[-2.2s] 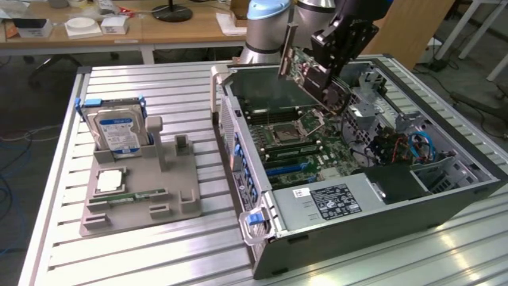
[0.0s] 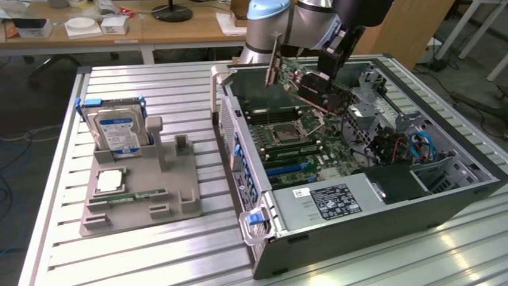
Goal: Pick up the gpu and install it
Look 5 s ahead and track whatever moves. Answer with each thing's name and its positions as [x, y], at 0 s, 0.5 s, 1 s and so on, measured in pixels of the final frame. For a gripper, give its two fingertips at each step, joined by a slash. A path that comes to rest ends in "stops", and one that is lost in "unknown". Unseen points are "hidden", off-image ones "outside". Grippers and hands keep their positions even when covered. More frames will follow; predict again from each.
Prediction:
graphics card with black cooler: [309, 85] [308, 88] [307, 90] [306, 93] [307, 95] [308, 98] [309, 100] [309, 102] [309, 103] [309, 105] [309, 107]
gripper: [324, 86]/[320, 90] [323, 89]/[320, 93] [321, 91]/[319, 95] [321, 92]/[320, 97] [322, 94]/[321, 99] [323, 96]/[322, 101] [323, 97]/[323, 102] [323, 98]/[323, 104] [323, 99]/[324, 105] stops

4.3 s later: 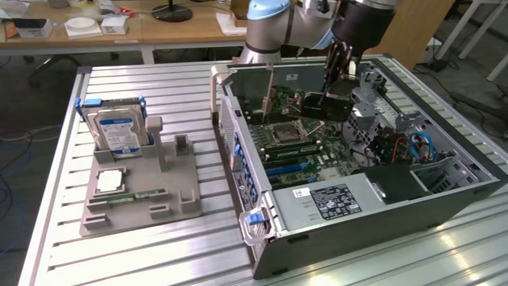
graphics card with black cooler: [309, 104] [309, 106] [309, 109] [309, 110] [308, 113] [308, 115] [307, 118] [307, 121] [306, 123] [306, 125] [305, 127]
gripper: [323, 100]/[324, 106] [324, 101]/[325, 107] [324, 103]/[325, 108] [324, 104]/[326, 110] [323, 106]/[326, 111] [323, 107]/[326, 113] [323, 109]/[326, 115] [322, 112]/[326, 118] [321, 115]/[325, 121] stops

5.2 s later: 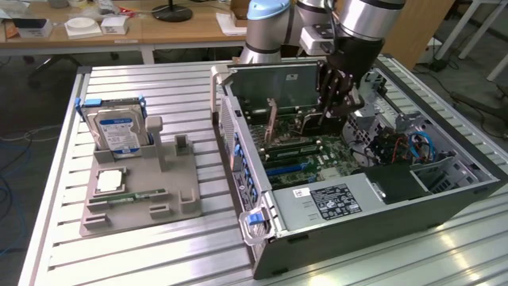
graphics card with black cooler: [305, 128] [304, 130] [303, 133] [302, 136] [302, 138] [300, 141] [299, 143] [297, 146] [296, 148] stops
gripper: [320, 118]/[323, 124] [318, 120]/[322, 125] [319, 122]/[322, 128] [319, 125]/[322, 131] [317, 129]/[321, 135] [314, 131]/[317, 137] [311, 134]/[314, 140] [310, 136]/[313, 142] [307, 138]/[310, 144] stops

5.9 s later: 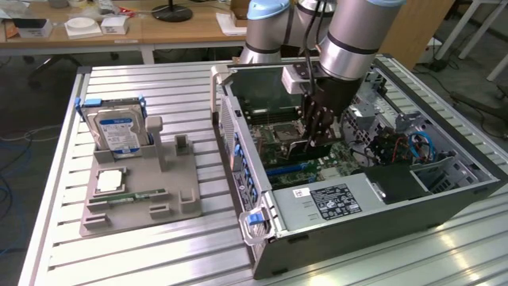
graphics card with black cooler: [294, 153] [293, 155] [291, 157] [290, 159] [290, 160] stops
gripper: [306, 145]/[309, 151] [305, 147]/[308, 153] [303, 149]/[306, 155] [301, 150]/[304, 156] [299, 151]/[302, 157] [299, 152]/[301, 158] stops

